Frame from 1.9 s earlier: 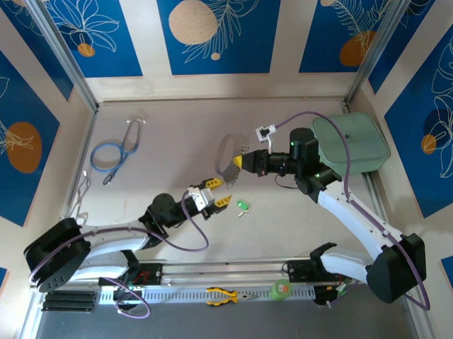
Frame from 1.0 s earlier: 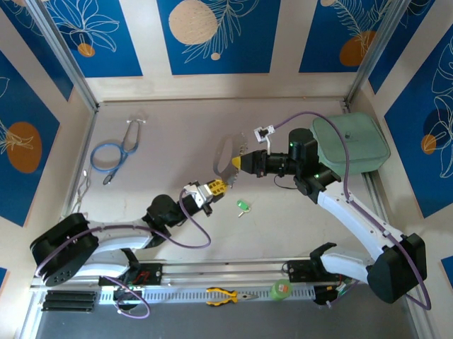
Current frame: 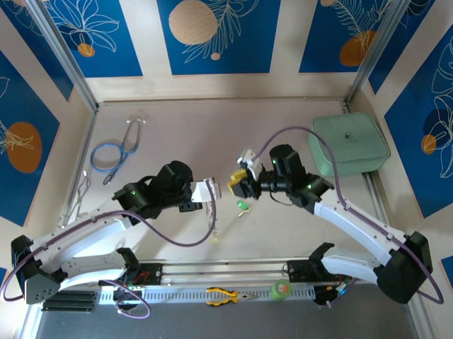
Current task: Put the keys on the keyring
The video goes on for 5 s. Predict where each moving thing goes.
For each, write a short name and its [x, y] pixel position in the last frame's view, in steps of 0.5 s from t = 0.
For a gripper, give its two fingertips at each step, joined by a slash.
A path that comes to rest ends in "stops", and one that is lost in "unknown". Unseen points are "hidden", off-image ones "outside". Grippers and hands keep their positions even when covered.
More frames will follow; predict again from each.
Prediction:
metal keyring holder plate with rings: [211, 201] [219, 198] [223, 203] [221, 205] [219, 205] [219, 206] [220, 208] [221, 208] stops
key with yellow tag: [215, 236] [229, 208] [231, 223] [219, 224] [211, 221] [212, 222] [213, 224] [215, 225] [216, 225] stops
robot's left gripper: [206, 189]/[206, 189] [209, 190]/[209, 191] [217, 192]/[217, 193] [219, 196]/[219, 197] [221, 198]/[221, 199] [222, 200]/[222, 201] [219, 194]/[220, 202] [219, 197]/[220, 200] stops
robot's right gripper: [232, 176]/[237, 170] [225, 188]/[226, 182] [222, 187]/[223, 182] [226, 191]/[228, 184] [226, 193]/[227, 188] [226, 191]/[226, 191] [228, 192]/[228, 192] [226, 191]/[226, 191] [227, 193]/[229, 187] [227, 193]/[228, 190] [226, 193]/[226, 193]

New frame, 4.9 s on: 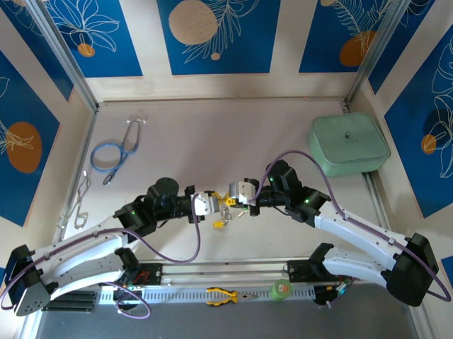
metal keyring holder plate with rings: [224, 208] [225, 209] [220, 203] [220, 201] [214, 196] [214, 196] [213, 196] [213, 196] [212, 196] [213, 197] [216, 200]
key with yellow tag: [219, 225] [219, 225] [217, 218] [223, 217] [217, 214] [218, 215] [219, 216] stops
robot's left gripper: [221, 199]/[222, 202] [221, 200]/[221, 201] [218, 192]/[218, 193] [215, 189]/[216, 189] [210, 185]/[210, 186] [210, 185]/[210, 186] [208, 184]/[209, 185] [208, 184]/[208, 185] [208, 184]/[208, 185] [208, 184]/[208, 185] [210, 189]/[210, 189]
robot's right gripper: [227, 192]/[227, 192] [227, 194]/[227, 192] [250, 174]/[253, 172] [252, 178]/[257, 177] [251, 200]/[260, 198] [249, 202]/[258, 202] [248, 202]/[254, 202] [250, 201]/[254, 201] [252, 201]/[253, 202] [248, 188]/[249, 188] [244, 180]/[244, 180]

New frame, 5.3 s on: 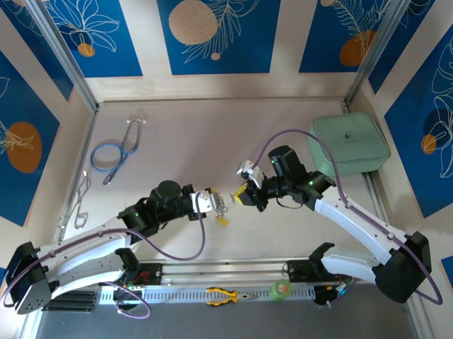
metal keyring holder plate with rings: [220, 204] [226, 212] [226, 212] [224, 210] [224, 210] [225, 211] [233, 212] [232, 215] stops
key with green tag: [235, 199] [231, 205] [231, 206] [229, 203] [228, 203] [234, 196] [238, 209] stops
key with yellow tag: [222, 222] [233, 226] [231, 225] [229, 222] [230, 223] [226, 224] [233, 227] [232, 229] stops
robot's left gripper: [217, 194]/[217, 194] [223, 202]/[223, 202] [223, 202]/[223, 202] [222, 201]/[222, 202] [221, 201]/[222, 201] [225, 201]/[225, 202] [234, 206]/[234, 206] [234, 209]/[234, 209] [234, 212]/[234, 213] [231, 202]/[232, 213] [230, 208]/[230, 209]
robot's right gripper: [238, 190]/[238, 190] [233, 197]/[233, 197] [232, 199]/[233, 199] [231, 196]/[231, 195] [231, 196]/[231, 196] [234, 190]/[237, 184] [237, 202]/[237, 196] [239, 204]/[240, 196] [236, 204]/[237, 202] [237, 203]/[237, 203] [235, 201]/[236, 196]

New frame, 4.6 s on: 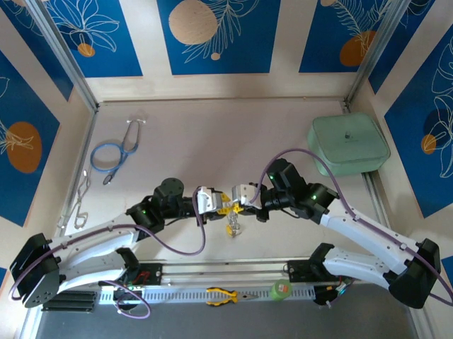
robot's right gripper: [236, 201]/[236, 201] [236, 199]/[237, 192] [236, 205]/[236, 199] [238, 200]/[238, 200] [238, 197]/[238, 197] [237, 199]/[237, 199] [240, 199]/[241, 191] [239, 200]/[240, 195] [242, 198]/[242, 194] [243, 197]/[243, 197] [243, 199]/[244, 193]

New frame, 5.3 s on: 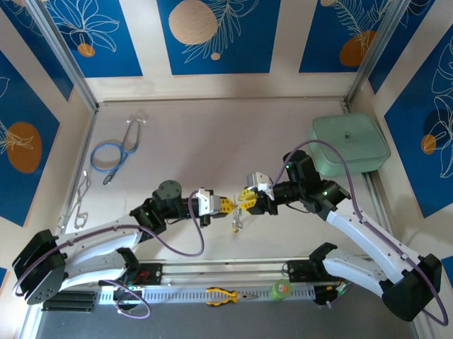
metal keyring holder plate with rings: [236, 213] [235, 213] [233, 212] [232, 212] [234, 212] [232, 213] [225, 218] [228, 219] [228, 216] [228, 213] [229, 211]
key with yellow tag: [236, 231] [233, 228] [230, 224] [227, 223] [228, 228] [226, 233] [216, 241] [220, 243] [226, 237] [232, 229] [233, 223]
robot's left gripper: [235, 208]/[235, 208] [235, 207]/[236, 208] [232, 201]/[233, 211] [231, 204]/[231, 208] [231, 205]/[231, 206] [232, 204]/[233, 205] [233, 204]/[233, 204] [233, 204]/[233, 205] [228, 198]/[230, 208] [228, 202]/[229, 207] [229, 204]/[229, 204]

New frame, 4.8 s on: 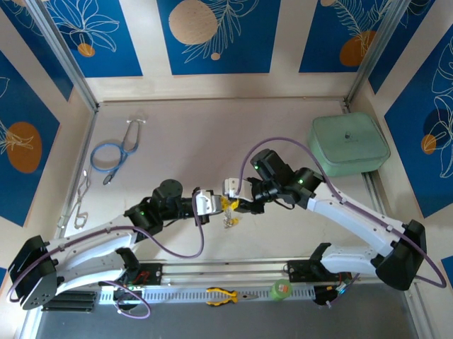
key with yellow tag: [234, 222] [232, 226] [230, 228] [229, 228] [228, 228] [227, 227] [226, 226] [228, 226] [233, 232] stops
robot's right gripper: [235, 199]/[236, 195] [239, 202]/[240, 194] [240, 197]/[240, 197] [239, 201]/[240, 194] [237, 198]/[238, 197] [240, 195]/[240, 195] [238, 196]/[238, 196] [243, 193]/[244, 186] [240, 196]/[240, 191] [239, 195]/[239, 194] [238, 196]/[238, 195]

